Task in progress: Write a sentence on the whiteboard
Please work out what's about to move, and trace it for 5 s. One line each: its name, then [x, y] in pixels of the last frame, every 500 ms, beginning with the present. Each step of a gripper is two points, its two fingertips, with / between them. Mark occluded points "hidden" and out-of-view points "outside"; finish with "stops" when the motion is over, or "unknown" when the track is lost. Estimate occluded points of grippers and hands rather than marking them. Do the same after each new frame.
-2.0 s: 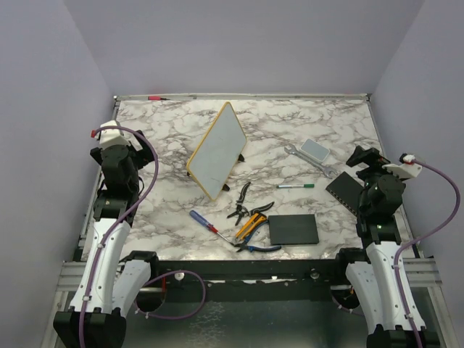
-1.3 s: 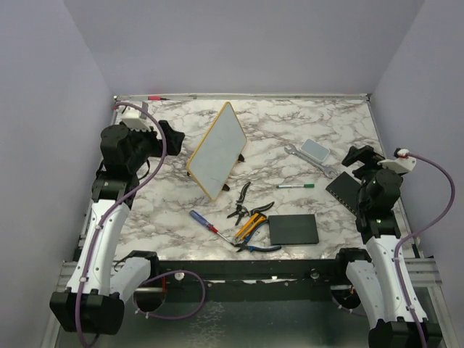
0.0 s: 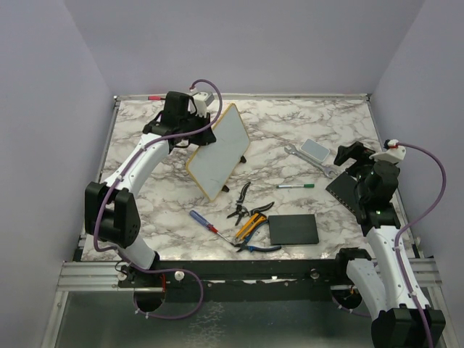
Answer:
yellow-framed whiteboard: [218, 152] [225, 152] [248, 152] [256, 154] stops
robot's left gripper: [214, 139]/[215, 139] [224, 137]/[225, 137] [249, 138]/[249, 138] [257, 139]/[257, 139] [253, 135]/[260, 145] [252, 126]/[263, 142] [221, 102]/[244, 114] [169, 137]/[197, 142] stops
robot's right gripper: [342, 146]/[365, 157] [341, 147]/[365, 157] [341, 145]/[365, 156] [339, 146]/[362, 157] [336, 147]/[359, 157] [327, 156]/[347, 164] [323, 164]/[336, 172] [304, 182]/[316, 191] [302, 182]/[312, 190] [301, 172]/[310, 177] [298, 175]/[308, 180]

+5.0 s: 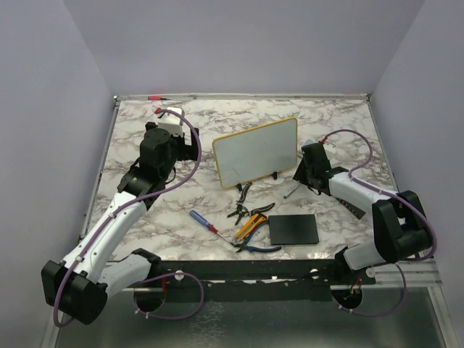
white marker pen: [297, 187] [297, 186] [296, 186] [294, 184] [283, 176] [266, 169] [250, 166] [246, 165] [243, 160] [241, 152] [237, 142]
green marker cap: hidden hidden hidden hidden hidden [259, 151] [240, 150] [236, 150] [232, 143] [228, 135] [221, 128]
robot's left gripper: [169, 135]/[197, 139] [170, 135]/[198, 139] [170, 135]/[198, 139] [170, 135]/[198, 139] [174, 134]/[202, 138] [218, 126]/[236, 132] [230, 141]/[240, 143] [233, 142]/[238, 143] [235, 146]/[239, 146] [235, 141]/[236, 141] [226, 125]/[226, 125]
robot's right gripper: [298, 175]/[308, 180] [290, 180]/[300, 184] [291, 186]/[301, 189] [294, 187]/[294, 188] [303, 180]/[303, 181] [266, 172]/[267, 172] [248, 168]/[248, 168] [245, 167]/[246, 167] [244, 165]/[244, 165] [242, 165]/[246, 158] [244, 157]/[248, 150]

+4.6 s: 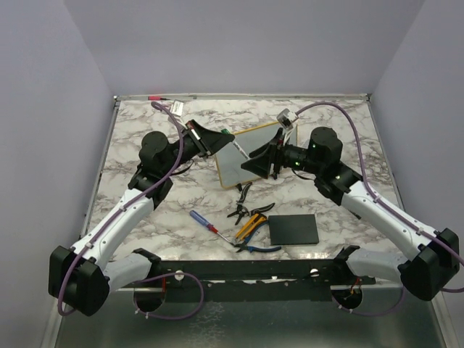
white marker pen: [241, 149] [236, 139] [232, 132] [232, 132] [232, 132] [232, 132] [234, 135] [239, 141] [252, 144] [275, 145] [278, 155]
green marker cap: [227, 133] [219, 126] [212, 120] [212, 120] [212, 120] [212, 120] [214, 123] [204, 119] [188, 109] hidden hidden
robot's left gripper: [232, 134]/[233, 134] [223, 124]/[223, 124] [219, 119]/[219, 119] [219, 119]/[219, 119] [219, 120]/[219, 120] [219, 120]/[219, 120] [219, 120]/[219, 120] [222, 127]/[222, 127] [186, 105]/[186, 104] [192, 130]/[192, 130] [201, 186]/[201, 186]
robot's right gripper: [242, 165]/[248, 156] [245, 151]/[248, 143] [238, 140]/[240, 134] [232, 138]/[234, 134] [231, 137]/[232, 134] [231, 134]/[232, 133] [234, 134]/[234, 134] [238, 141]/[239, 141] [246, 147]/[246, 147] [273, 141]/[274, 141] [277, 159]/[278, 158]

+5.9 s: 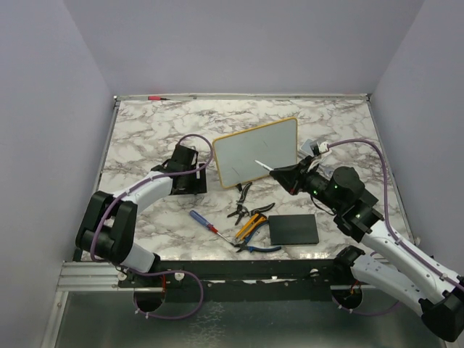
white marker pen: [273, 170] [270, 173] [260, 173] [248, 164] [239, 155] [237, 157] [236, 154] [236, 158] [238, 163] [240, 157] [241, 155]
robot's left gripper: [185, 191]/[205, 190] [169, 162]/[193, 161] [189, 139]/[209, 144] [206, 146]/[218, 151] [212, 148]/[218, 150] [215, 149]/[217, 150] stops
robot's right gripper: [271, 171]/[272, 170] [272, 172]/[273, 171] [261, 174]/[261, 173] [246, 162]/[247, 162] [236, 156]/[237, 155] [235, 157]/[236, 157] [233, 154]/[234, 153] [234, 158]/[235, 157] [237, 162]/[238, 161] [238, 157]/[239, 156] [239, 154]/[240, 153]

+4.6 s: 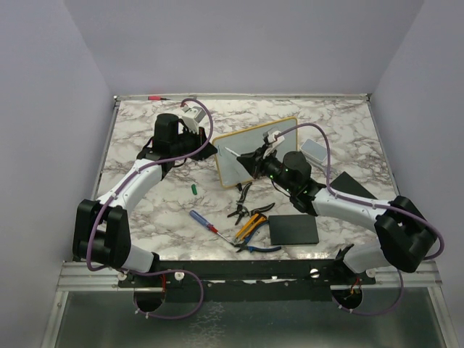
white marker pen: [241, 157] [241, 155] [239, 160] [237, 164] [237, 166] [239, 163] [239, 157] [238, 160] [238, 163] [238, 165] [240, 170]
robot's right gripper: [238, 157]/[239, 156] [239, 154]/[240, 154] [236, 160]/[237, 159] [236, 164]/[237, 163] [235, 165]/[236, 164] [237, 161]/[238, 161] [237, 156]/[238, 155] [238, 154]/[239, 153] [236, 163]/[237, 162] stops

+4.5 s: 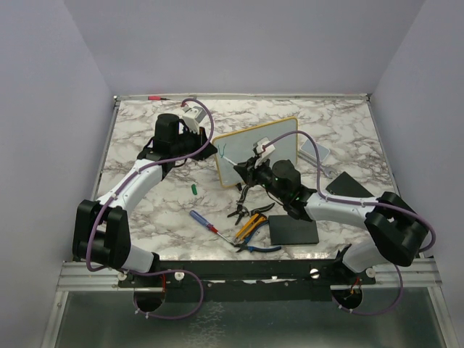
white marker pen: [238, 165] [240, 170] [241, 175] [243, 175] [243, 170] [242, 167] [240, 171] [243, 171] [242, 164] [245, 165] [245, 169]
robot's right gripper: [235, 165]/[236, 165] [235, 165]/[237, 164] [237, 170]/[238, 170] [239, 175]/[240, 174] [240, 168]/[241, 167] [238, 164]/[239, 164] [239, 171]/[240, 170] [239, 167]/[241, 167] stops

